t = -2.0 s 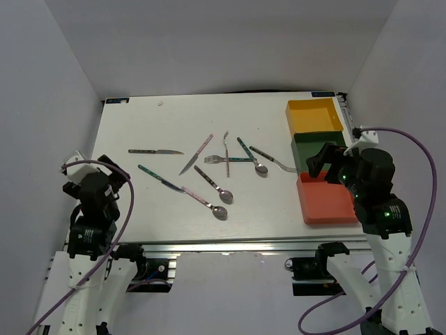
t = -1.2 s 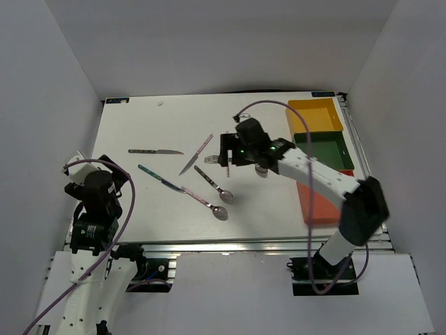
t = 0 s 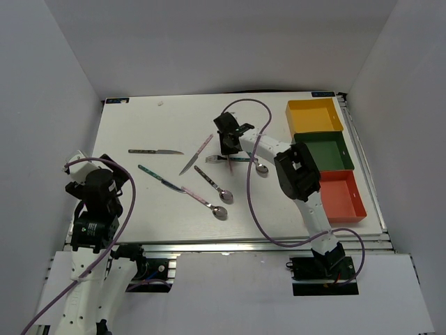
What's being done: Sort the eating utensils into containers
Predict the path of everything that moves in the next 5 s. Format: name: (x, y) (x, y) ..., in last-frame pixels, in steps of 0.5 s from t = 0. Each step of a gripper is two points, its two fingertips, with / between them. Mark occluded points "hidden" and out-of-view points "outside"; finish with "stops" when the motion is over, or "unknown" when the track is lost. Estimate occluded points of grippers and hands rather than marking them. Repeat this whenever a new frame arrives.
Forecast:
pink-handled fork: (228, 152) (283, 109) (322, 116) (316, 116) (314, 122) stops
black-handled fork: hidden (274, 160) (274, 160) (274, 160) (274, 160) (274, 160) (273, 160) (268, 159) (266, 141) (306, 119) (314, 114)
robot's right gripper: (227, 153)/(228, 153) (231, 141)/(232, 141) (311, 102)/(311, 103) (319, 114)/(319, 114) (309, 108)/(321, 118) (263, 96)/(281, 94) (249, 141)/(256, 137) (263, 154)/(267, 153) (258, 145)/(259, 145) (316, 101)/(316, 102) (325, 106)/(326, 107)

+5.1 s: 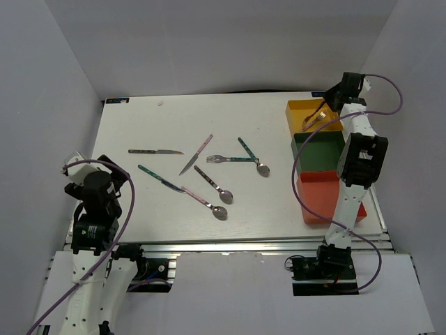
green-handled fork: (231, 159) (231, 159) (231, 160) (228, 162) (250, 149) (315, 112) (313, 116) (312, 122) stops
green-handled spoon: (254, 157) (254, 157) (254, 157) (254, 159) (254, 163) (254, 163) (254, 163) (254, 163) (253, 162) (260, 158) (307, 144)
robot's right gripper: (325, 96)/(329, 102) (302, 88)/(318, 100) (213, 150)/(224, 140) (226, 167)/(234, 156) (229, 162)/(229, 162) (240, 128)/(241, 128) (319, 103)/(319, 103) (314, 98)/(323, 113) (241, 124)/(258, 122) (250, 165)/(255, 163) (260, 163)/(260, 163)

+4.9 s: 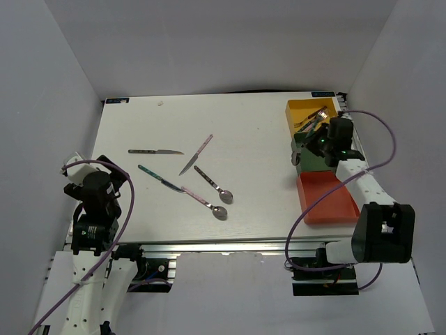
green-handled spoon: (305, 142) (320, 158) (319, 154) stops
black-handled spoon: (214, 185) (214, 185) (214, 185) (214, 185) (233, 176) (300, 150) (320, 155) (323, 158) stops
pink-handled spoon: (205, 202) (205, 202) (205, 202) (205, 202) (205, 202) (205, 202) (205, 202) (205, 202) (206, 202) (232, 187) (310, 145)
robot's right gripper: (303, 142)/(304, 142) (322, 145)/(329, 156) (249, 134)/(267, 135) (209, 186)/(220, 178) (223, 184)/(223, 184) (309, 150)/(310, 150) (314, 139)/(327, 154) (210, 189)/(222, 180) (199, 200)/(201, 197) (250, 162)/(250, 162) (326, 135)/(326, 135)

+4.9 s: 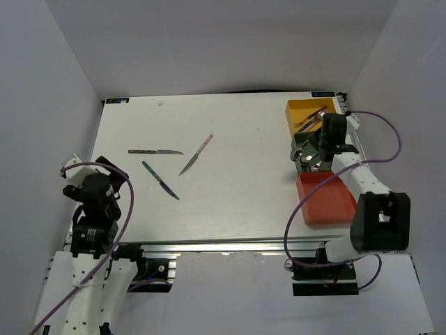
pink-handled spoon: (307, 142) (318, 154) stops
green-handled knife: (160, 181) (160, 181) (160, 181) (160, 181) (161, 181) (189, 190) (215, 194) (251, 188) (291, 185) (330, 197) (328, 199)
robot's left gripper: (92, 183)/(113, 165) (92, 183)/(114, 165) (119, 181)/(138, 165) (140, 183)/(154, 170) (152, 172)/(153, 171) (173, 178)/(174, 177) (213, 179)/(214, 178) (216, 177)/(224, 173) (172, 163)/(194, 153) (172, 176)/(195, 170) (174, 169)/(197, 164)
robot's right gripper: (313, 137)/(313, 137) (328, 135)/(336, 146) (298, 121)/(316, 132) (250, 188)/(270, 185) (250, 194)/(270, 190) (225, 198)/(238, 193) (208, 186)/(218, 184) (216, 185)/(217, 185) (306, 172)/(307, 173) (336, 187)/(338, 188) (328, 174)/(344, 188)

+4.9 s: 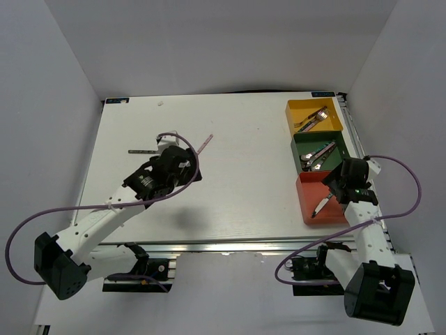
pink-handled knife: (196, 155) (196, 155) (196, 155) (212, 182) (234, 190) (248, 188) (274, 188) (311, 190) (330, 195) (328, 199) (328, 200)
robot's left gripper: (174, 175)/(197, 171) (183, 149)/(205, 150) (194, 145)/(206, 147) (214, 171)/(216, 171) (245, 176)/(246, 176) (241, 175)/(256, 178) (188, 159)/(213, 158) (180, 169)/(205, 168) (172, 167)/(197, 163) (138, 149)/(156, 134) (135, 162)/(143, 148)
robot's right gripper: (329, 181)/(343, 193) (306, 165)/(324, 174) (295, 167)/(313, 171) (276, 172)/(287, 176) (253, 168)/(263, 175) (252, 164)/(252, 164) (331, 164)/(331, 164) (355, 170)/(356, 171) (341, 167)/(357, 183) (311, 158)/(328, 169) (293, 162)/(312, 169)

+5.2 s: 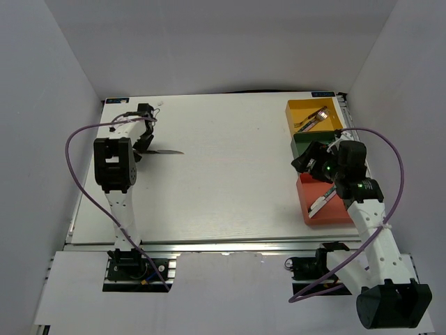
black-handled knife: (155, 151) (172, 172) (217, 204) (233, 207) (253, 199) (321, 174) (331, 189) (329, 192) (326, 195) stops
robot's left gripper: (135, 161)/(143, 148) (142, 156)/(142, 156) (227, 192)/(227, 192) (240, 190)/(241, 190) (229, 179)/(246, 181) (174, 177)/(198, 178) (171, 182)/(195, 185) (171, 182)/(195, 185) (145, 176)/(169, 169) (67, 152)/(95, 131) (21, 185)/(50, 160)
robot's right gripper: (293, 162)/(311, 169) (280, 162)/(296, 166) (246, 170)/(258, 174) (243, 172)/(251, 176) (253, 173)/(253, 173) (357, 145)/(358, 146) (350, 167)/(351, 168) (342, 160)/(359, 173) (320, 143)/(340, 153) (338, 151)/(368, 153) (366, 167)/(399, 166)

